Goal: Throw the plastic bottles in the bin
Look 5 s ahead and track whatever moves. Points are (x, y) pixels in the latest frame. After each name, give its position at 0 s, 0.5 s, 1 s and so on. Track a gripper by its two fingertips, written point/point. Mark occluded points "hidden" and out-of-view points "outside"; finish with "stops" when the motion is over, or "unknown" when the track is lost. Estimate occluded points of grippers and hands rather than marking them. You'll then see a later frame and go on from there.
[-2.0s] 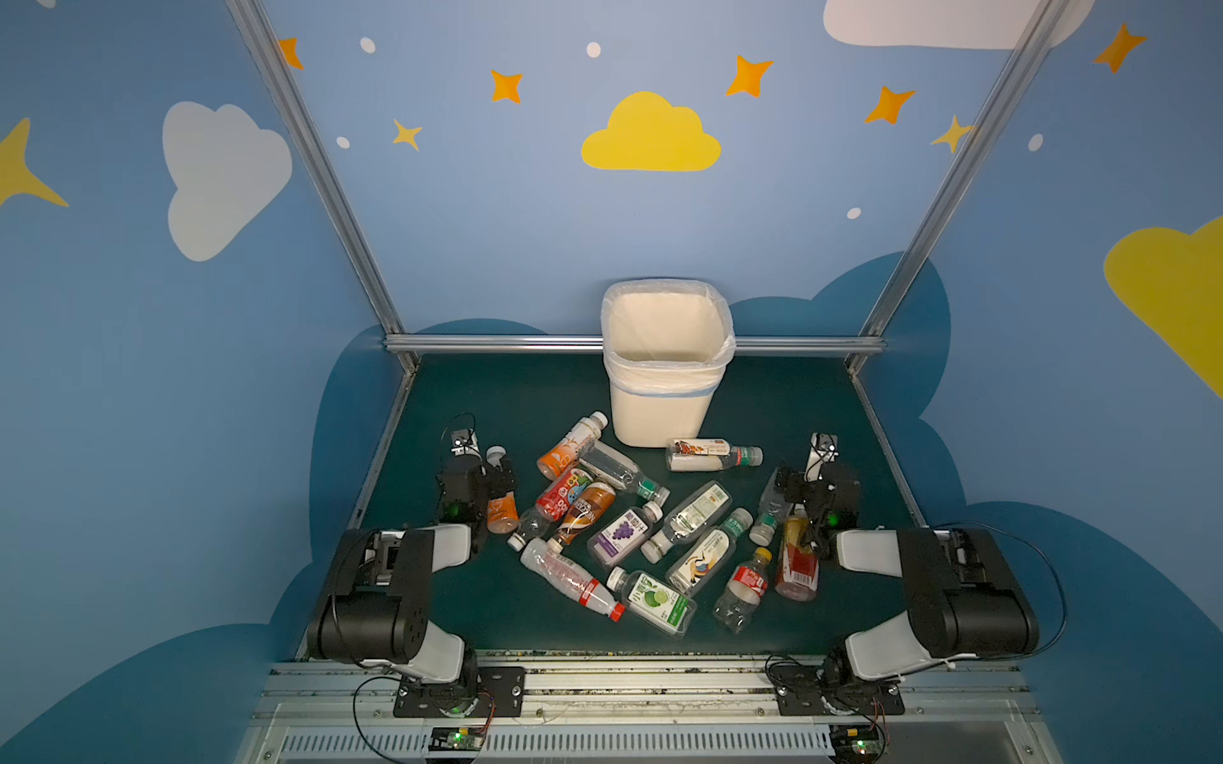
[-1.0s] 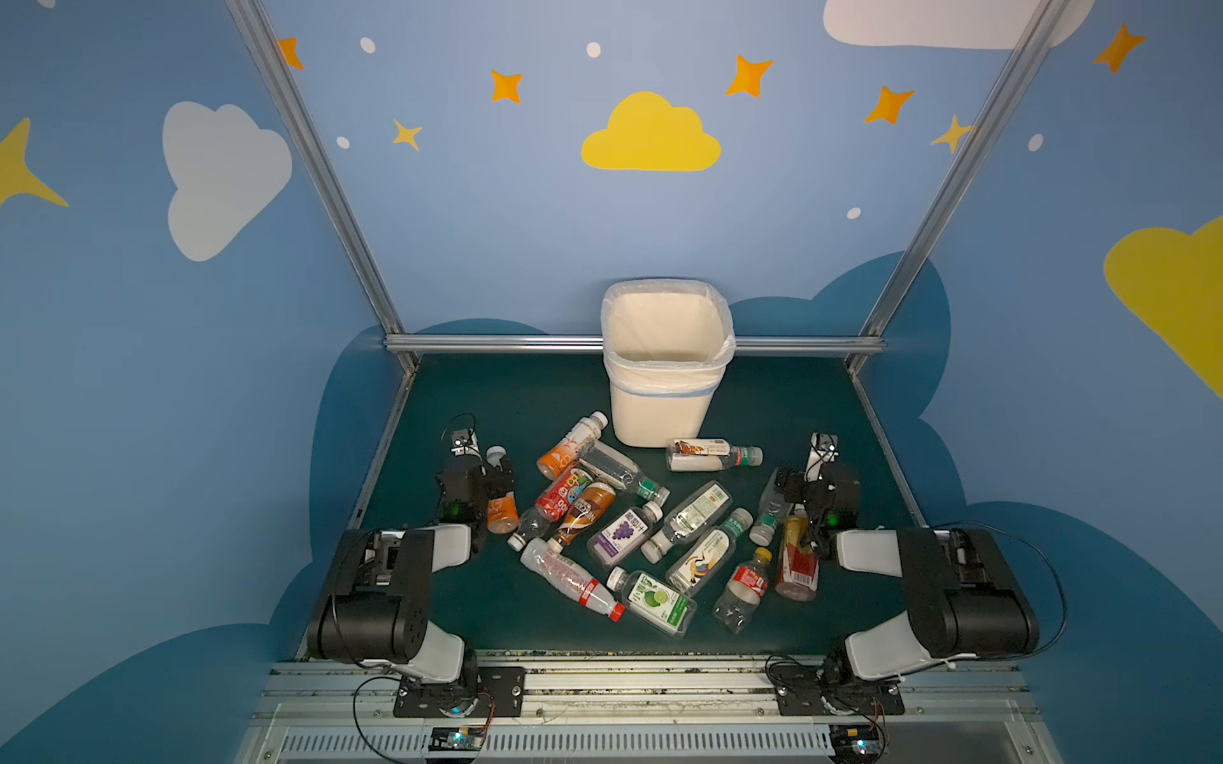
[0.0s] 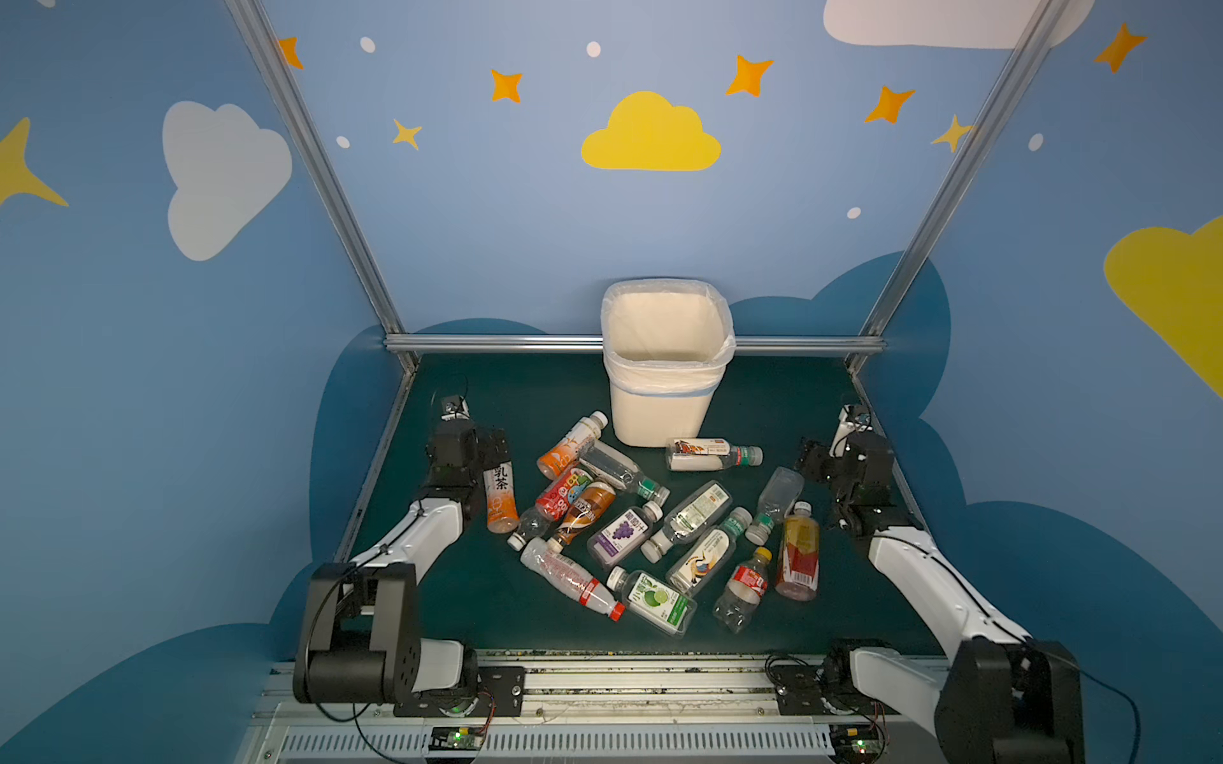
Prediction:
clear bottle with green cap: (774, 502) (774, 502) (774, 502) (774, 503) (772, 506) (781, 492) (756, 372) (722, 243) hidden hidden hidden
robot's left gripper: (448, 437)/(496, 430) (450, 418)/(499, 405) (461, 442)/(507, 423) (463, 447)/(509, 427) (463, 449)/(509, 430) (463, 452)/(508, 433) (469, 454)/(512, 437) (484, 452)/(525, 438) (489, 477)/(521, 465) (537, 495)/(567, 491) (556, 507)/(587, 509)
robot's right gripper: (806, 438)/(844, 447) (790, 471)/(825, 488) (775, 492)/(809, 510) (770, 488)/(805, 505) (766, 487)/(801, 503) (774, 490)/(796, 501) (778, 360)/(802, 374) (712, 308)/(742, 329) (765, 445)/(800, 457) (743, 500)/(775, 508) (732, 516)/(761, 523)

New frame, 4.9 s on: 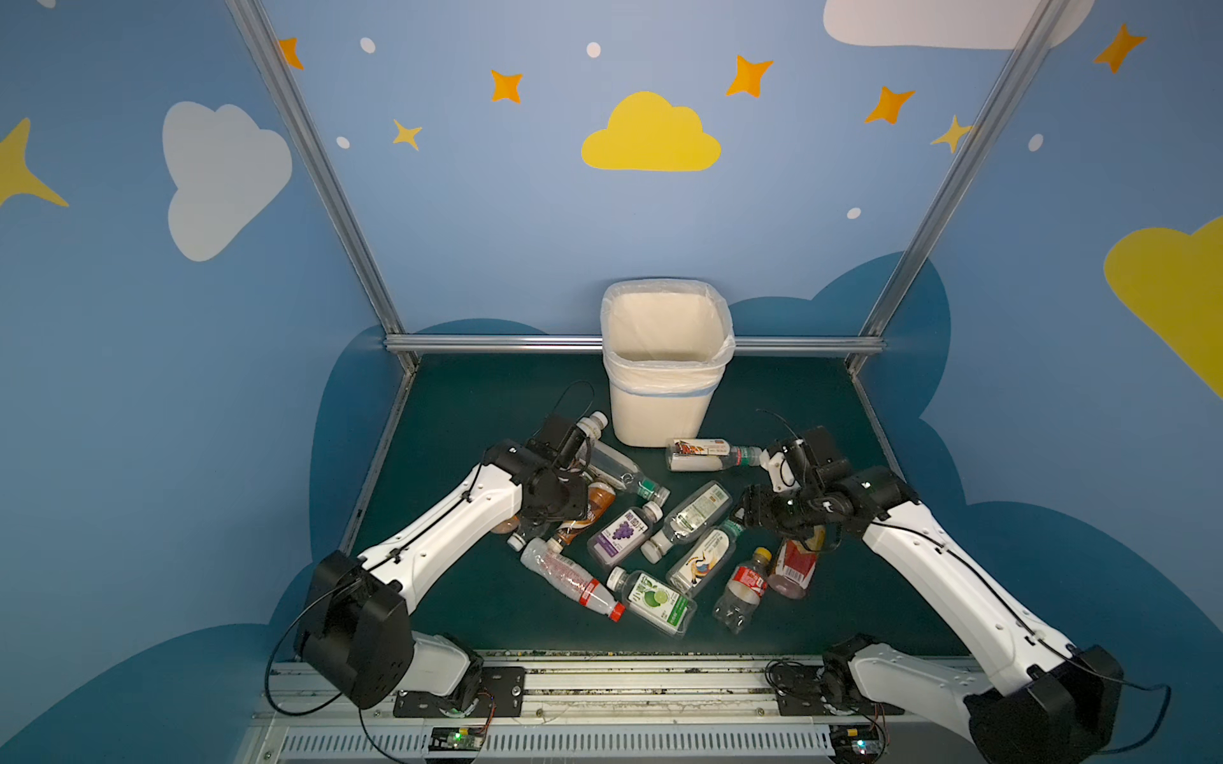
brown coffee bottle: (583, 514) (583, 514) (583, 514) (583, 514) (583, 514) (587, 520) (583, 510) (597, 370) (641, 311) hidden hidden
robot's left gripper: (555, 507)/(584, 509) (570, 497)/(600, 502) (576, 489)/(607, 499) (576, 492)/(607, 503) (577, 496)/(608, 507) (585, 501)/(606, 509) (581, 482)/(602, 489) (553, 382)/(582, 382) (611, 280)/(661, 282) (541, 367)/(598, 371) (511, 494)/(566, 487)

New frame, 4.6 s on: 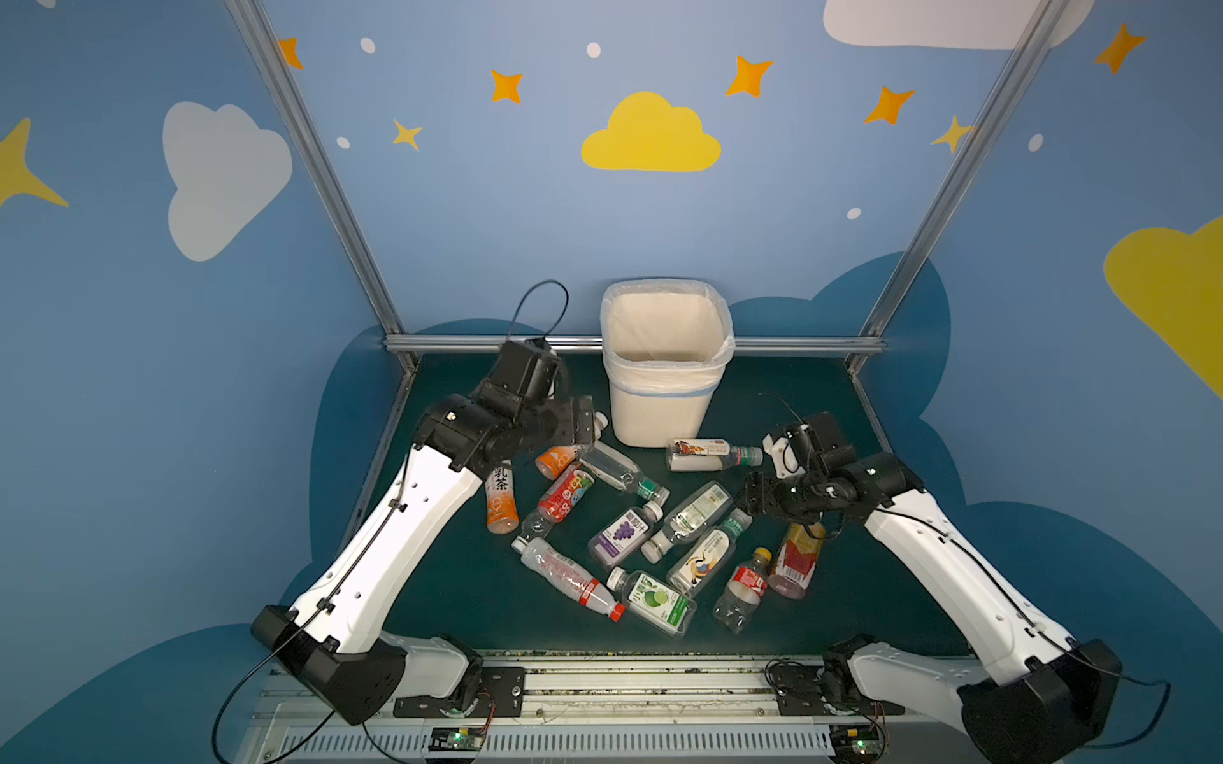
cola bottle with yellow cap: (743, 590) (743, 590) (743, 590) (743, 590) (743, 590) (746, 592) (741, 523) (733, 437) hidden hidden hidden
robot's left gripper: (535, 419)/(590, 420) (514, 499)/(569, 493) (523, 511)/(576, 507) (528, 512)/(581, 505) (529, 511)/(582, 506) (525, 509)/(578, 504) (525, 503)/(578, 500) (535, 498)/(587, 497) (537, 492)/(589, 492) (534, 502)/(582, 499) (561, 523)/(602, 529)
robot's right gripper: (736, 501)/(769, 507) (724, 523)/(756, 530) (750, 581)/(784, 591) (744, 598)/(779, 612) (733, 592)/(771, 609) (725, 590)/(763, 608) (729, 589)/(755, 602) (727, 483)/(754, 495) (682, 311)/(720, 326) (747, 443)/(789, 450) (737, 528)/(772, 537)

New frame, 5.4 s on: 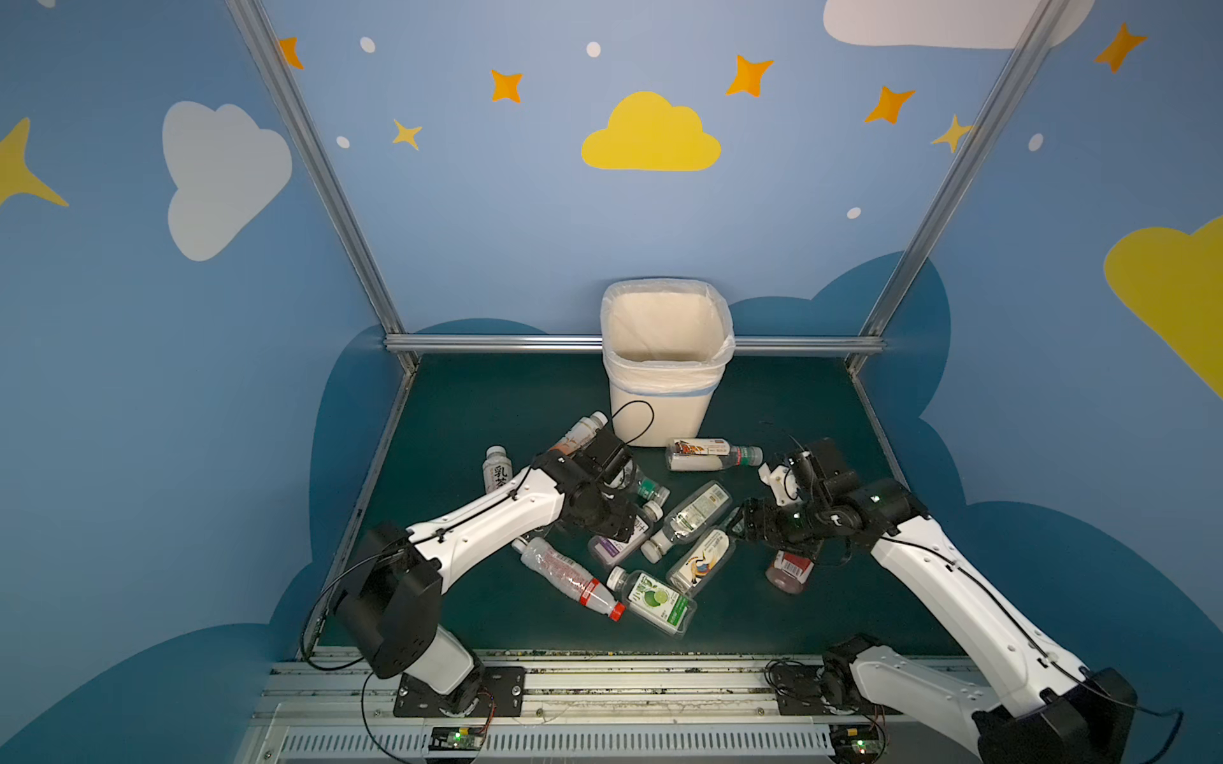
purple grape label bottle: (623, 535) (623, 535) (623, 535) (623, 535) (622, 532) (616, 517) (618, 471) (641, 338) hidden hidden hidden
robot's left gripper: (594, 517)/(631, 531) (612, 522)/(646, 539) (607, 524)/(640, 543) (605, 528)/(638, 547) (606, 533)/(635, 550) (605, 527)/(629, 541) (593, 493)/(622, 505) (602, 260)/(657, 272) (579, 326)/(637, 345) (516, 466)/(571, 466) (502, 500)/(557, 490)
robot's right gripper: (728, 531)/(762, 539) (731, 531)/(765, 540) (733, 532)/(768, 541) (733, 534)/(769, 543) (734, 535)/(770, 544) (735, 535)/(770, 544) (731, 536)/(767, 545) (727, 530)/(763, 538) (729, 528)/(764, 537) (701, 553)/(732, 547) (666, 588)/(694, 566)

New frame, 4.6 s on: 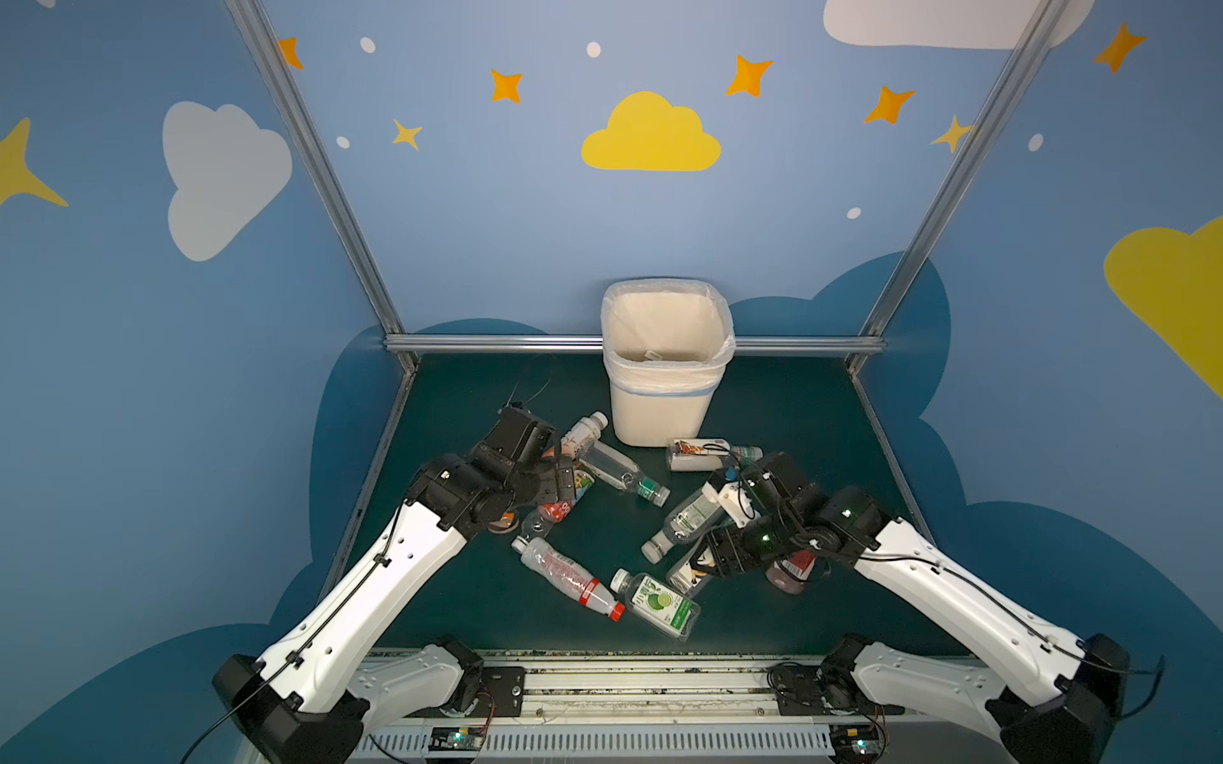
green lime label bottle: (659, 604) (659, 604) (659, 604) (659, 604) (659, 604) (658, 600) (656, 592) (648, 513) hidden hidden hidden
robot's left gripper: (514, 478)/(568, 475) (496, 504)/(549, 490) (464, 524)/(521, 506) (470, 515)/(528, 508) (474, 502)/(532, 495) (460, 504)/(520, 494) (456, 503)/(516, 496) (464, 499)/(523, 494) (471, 488)/(530, 484) (481, 504)/(537, 501) (511, 507)/(563, 506)
robot's right gripper: (692, 564)/(722, 553) (664, 588)/(692, 566) (662, 608)/(688, 579) (655, 623)/(679, 588) (644, 615)/(666, 578) (642, 614)/(665, 579) (638, 599)/(656, 572) (628, 524)/(651, 500) (657, 284)/(708, 270) (737, 383)/(789, 379) (734, 508)/(774, 512)

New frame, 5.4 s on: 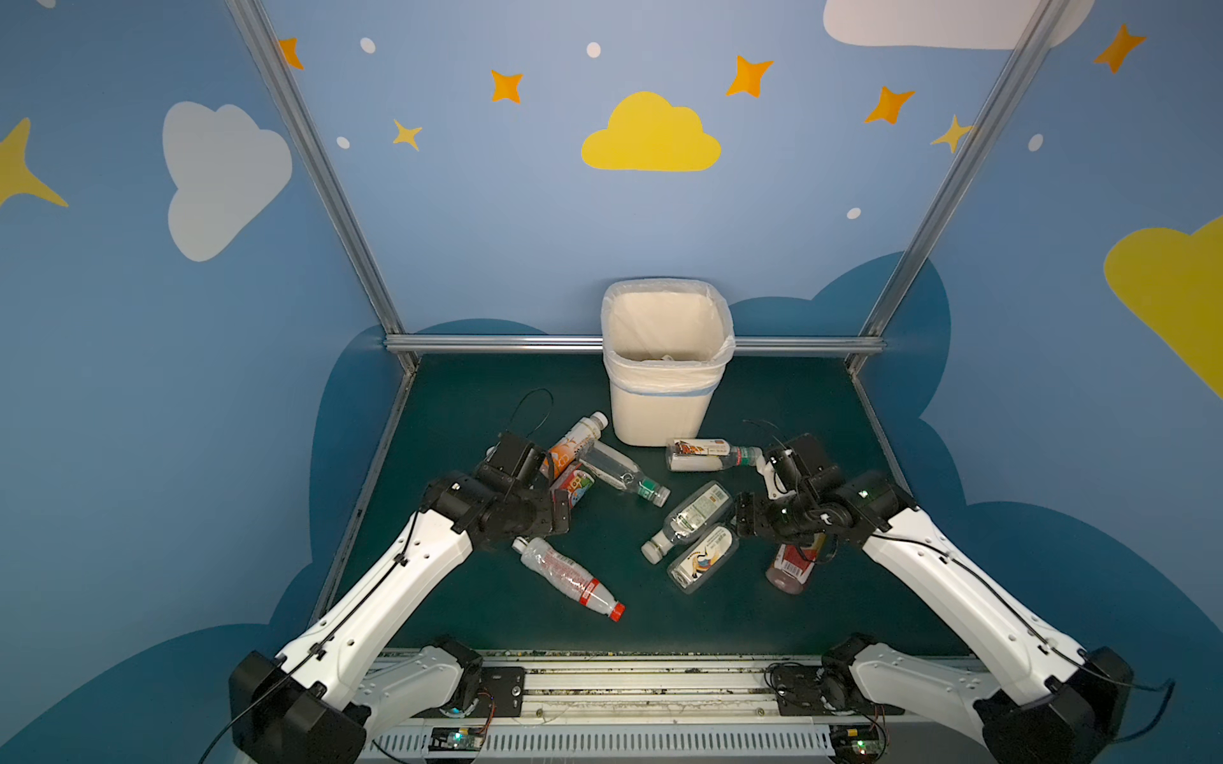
robot's left gripper: (515, 518)/(567, 516) (504, 516)/(556, 512) (504, 519)/(556, 515) (510, 532)/(561, 527) (484, 501)/(527, 488) (480, 496)/(513, 485) (484, 495)/(516, 486) (484, 487)/(512, 479) (488, 484)/(508, 479) (484, 476)/(502, 471) (476, 459)/(494, 454)
robot's right gripper: (728, 522)/(767, 528) (716, 527)/(754, 535) (713, 534)/(750, 543) (708, 534)/(745, 543) (703, 538)/(738, 545) (708, 534)/(744, 540) stops

